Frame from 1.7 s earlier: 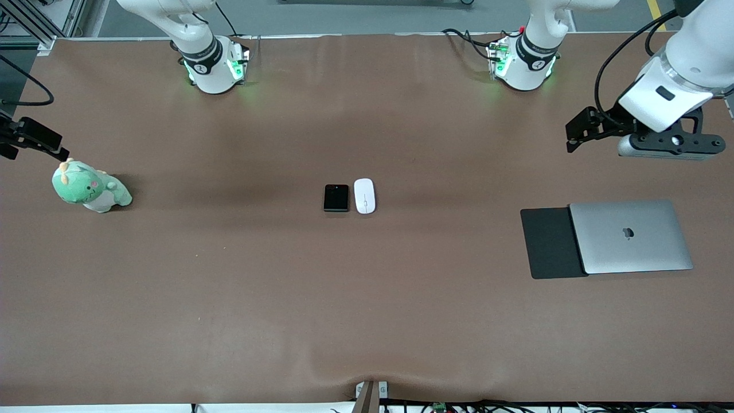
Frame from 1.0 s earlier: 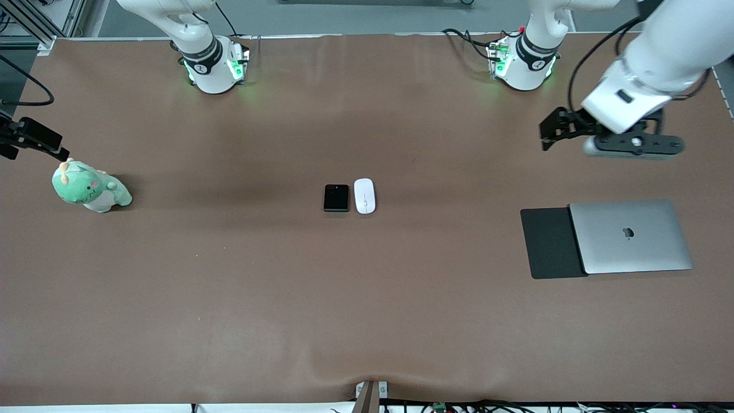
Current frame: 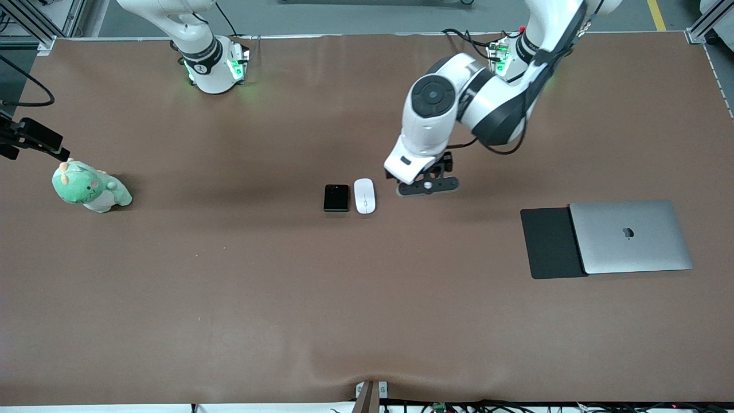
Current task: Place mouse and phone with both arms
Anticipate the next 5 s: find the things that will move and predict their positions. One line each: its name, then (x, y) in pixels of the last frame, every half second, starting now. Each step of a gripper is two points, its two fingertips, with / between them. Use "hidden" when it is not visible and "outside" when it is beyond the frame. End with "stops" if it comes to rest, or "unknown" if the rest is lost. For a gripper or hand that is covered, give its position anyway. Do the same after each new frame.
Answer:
white computer mouse: (365, 196) hidden hidden hidden hidden hidden hidden hidden hidden (517, 203) (571, 211)
robot's left gripper: (398, 180)/(433, 176) (374, 189)/(405, 184) (356, 196)/(385, 191) (353, 203)/(381, 199) (351, 203)/(379, 198) (352, 201)/(378, 196) (360, 199)/(377, 194) (391, 190)/(410, 186) (441, 196)/(462, 194) (510, 208)/(533, 208) (559, 214)/(582, 216)
robot's right gripper: (19, 156)/(66, 157) (20, 156)/(67, 157) (19, 156)/(67, 157) (19, 156)/(67, 157) (19, 156)/(66, 157) (19, 156)/(66, 157) (19, 156)/(66, 157) (33, 159)/(80, 158) (115, 189)/(157, 182) (226, 201)/(266, 197) (295, 222)/(328, 219)

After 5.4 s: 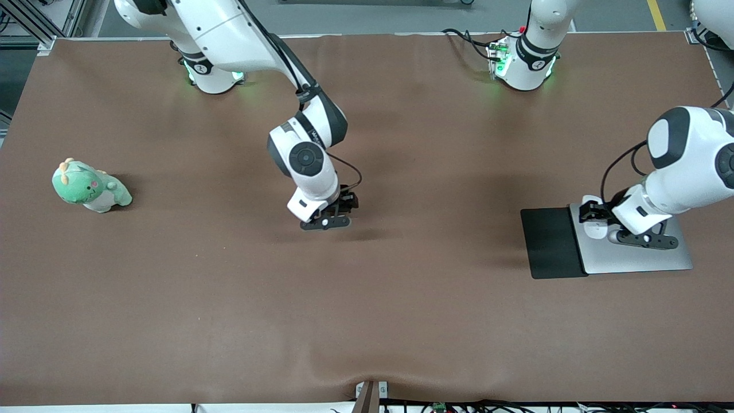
white computer mouse: (594, 217) (602, 226) (590, 234) (565, 237) (556, 239) stops
small black phone: (336, 197) (336, 197) (336, 197) (336, 197) (336, 197) (336, 197) (336, 199) (269, 209) (181, 212) (148, 211) (147, 209)
robot's left gripper: (581, 220)/(603, 223) (591, 229)/(611, 231) (581, 237)/(600, 239) (555, 242)/(574, 242) (548, 242)/(567, 243) (540, 243)/(570, 245) (543, 244)/(576, 246) (557, 239)/(592, 240) (562, 233)/(598, 234) (566, 234)/(605, 234) (584, 218)/(626, 219)
robot's right gripper: (318, 213)/(348, 210) (325, 201)/(353, 198) (322, 201)/(350, 198) (319, 203)/(348, 200) (321, 201)/(349, 199) (322, 202)/(350, 199) (323, 204)/(347, 203) (264, 212)/(291, 214) (165, 215)/(193, 215) (117, 210)/(142, 211) (137, 211)/(161, 211)

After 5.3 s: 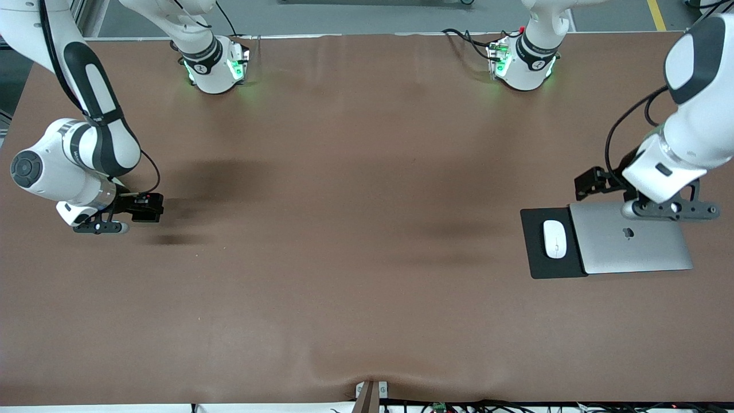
small black phone: (146, 208) (147, 204) (156, 200) (160, 198) stops
robot's left gripper: (579, 197)/(623, 199) (575, 163)/(622, 166) (583, 153)/(631, 155) (591, 152)/(638, 155) (588, 150)/(635, 154) (587, 151)/(633, 155) (590, 152)/(636, 155) stops
robot's right gripper: (136, 211)/(159, 211) (136, 207)/(159, 207) (145, 201)/(167, 202) (149, 201)/(171, 202) (150, 198)/(174, 200) (121, 200)/(150, 201) (73, 198)/(109, 198) (38, 180)/(82, 180) (7, 147)/(56, 148) (21, 151)/(69, 152) (14, 142)/(63, 143)

